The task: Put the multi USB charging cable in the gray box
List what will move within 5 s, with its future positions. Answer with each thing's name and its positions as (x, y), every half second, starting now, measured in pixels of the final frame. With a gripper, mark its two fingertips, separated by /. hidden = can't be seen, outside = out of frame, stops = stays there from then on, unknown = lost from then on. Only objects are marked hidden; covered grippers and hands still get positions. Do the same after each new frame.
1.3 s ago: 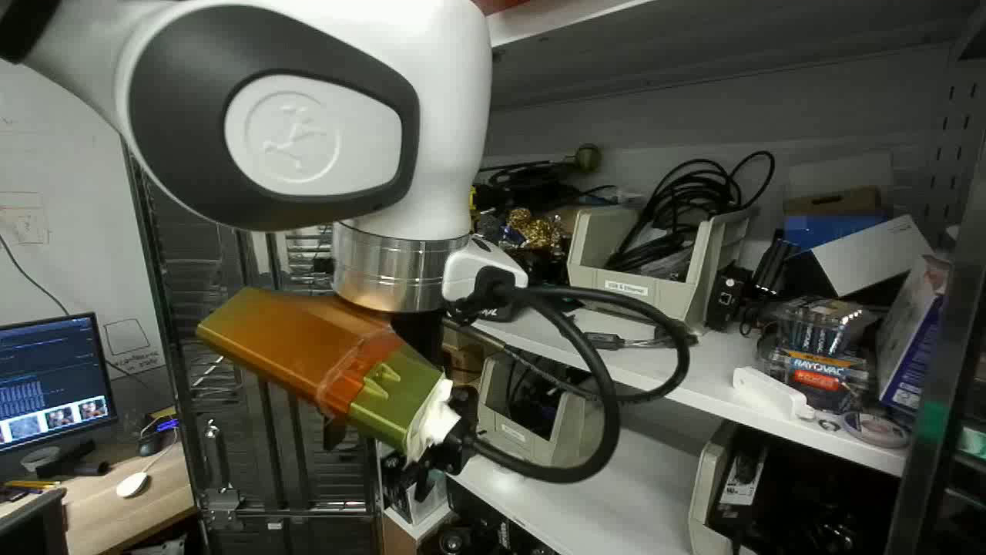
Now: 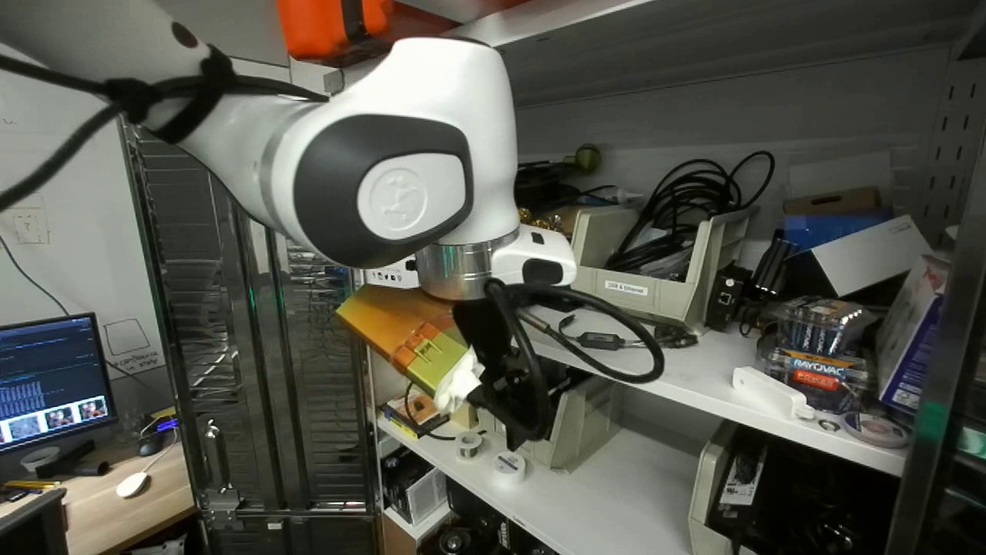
black multi USB charging cable: (627, 335) (627, 335) (627, 335) (627, 335) (627, 335) (627, 335) (621, 335) (615, 342) (601, 342) (586, 304) (599, 224)
gripper: (511, 444)/(454, 402) (582, 394)/(541, 357) (610, 373)/(587, 332) (624, 359)/(608, 321) (622, 359)/(608, 323) (608, 354)/(595, 324) (596, 353)/(588, 342) (605, 363)/(595, 353) (603, 356)/(587, 345) (581, 320)/(562, 311) (598, 239)/(577, 232)

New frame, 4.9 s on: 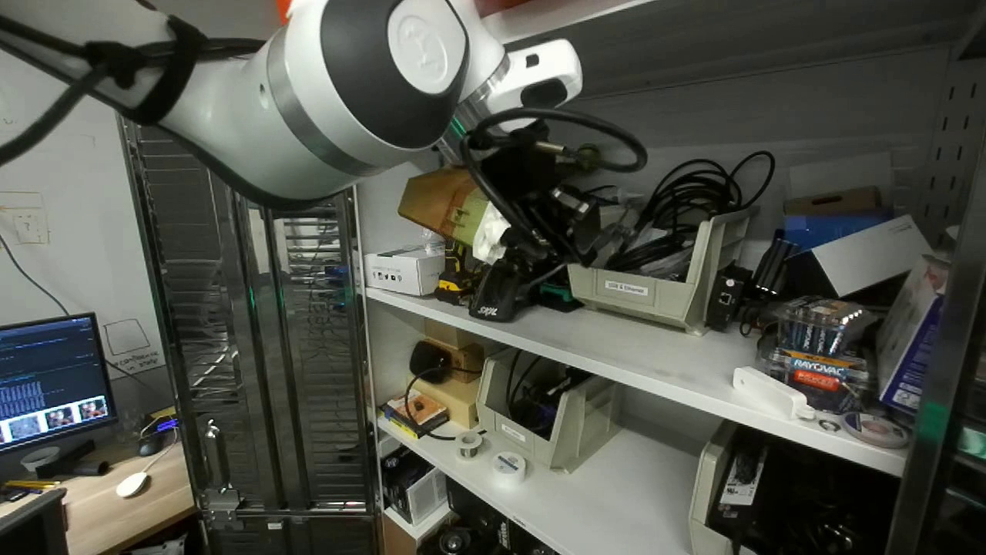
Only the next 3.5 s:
black multi USB charging cable: (582, 256) (672, 168) (707, 155) (671, 207) (630, 262) (635, 251) stops
gripper: (588, 261)/(568, 254) (663, 194)/(641, 186) (746, 137)/(723, 130) (646, 249)/(632, 238) (653, 243)/(625, 218) (645, 203)/(607, 173) (620, 306)/(579, 268) (511, 464)/(475, 407)

